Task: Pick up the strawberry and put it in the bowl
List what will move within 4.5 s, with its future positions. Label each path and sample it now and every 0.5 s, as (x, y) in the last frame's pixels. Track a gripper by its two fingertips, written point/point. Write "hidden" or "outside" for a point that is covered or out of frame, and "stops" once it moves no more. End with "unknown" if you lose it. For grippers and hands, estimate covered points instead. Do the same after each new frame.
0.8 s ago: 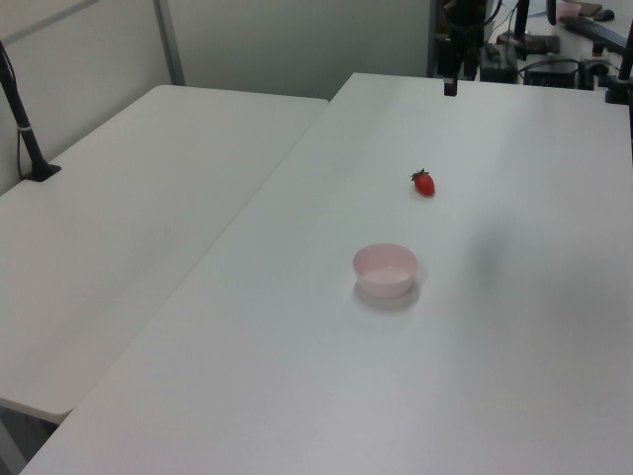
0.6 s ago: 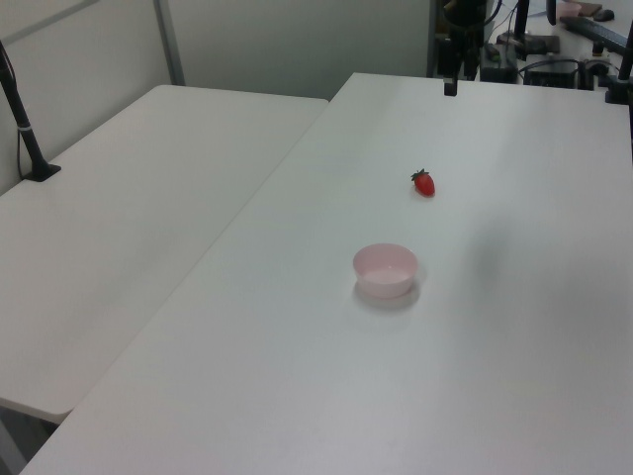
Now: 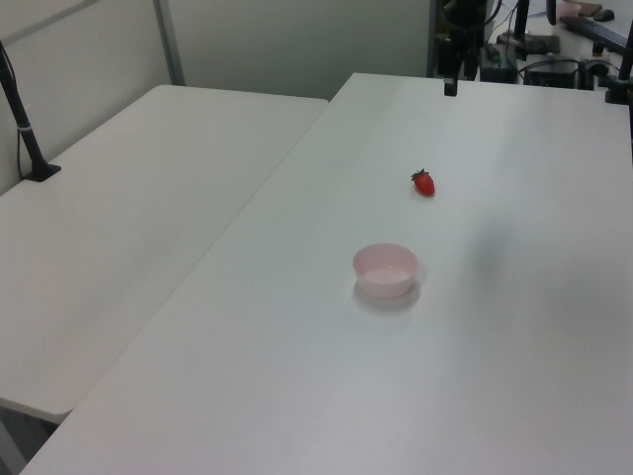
red strawberry: (423, 184) (423, 184) (423, 184) (423, 184) (423, 184) (413, 187) (397, 204) (385, 254) (383, 276) (384, 277)
gripper: (469, 77)/(451, 95) (474, 76)/(453, 93) (460, 116)/(437, 132) (448, 154)/(420, 168) (437, 176)/(410, 188) (420, 178)/(407, 183) (396, 204)/(383, 213) (393, 230)/(374, 245) (404, 204)/(378, 230) (443, 113)/(423, 138)

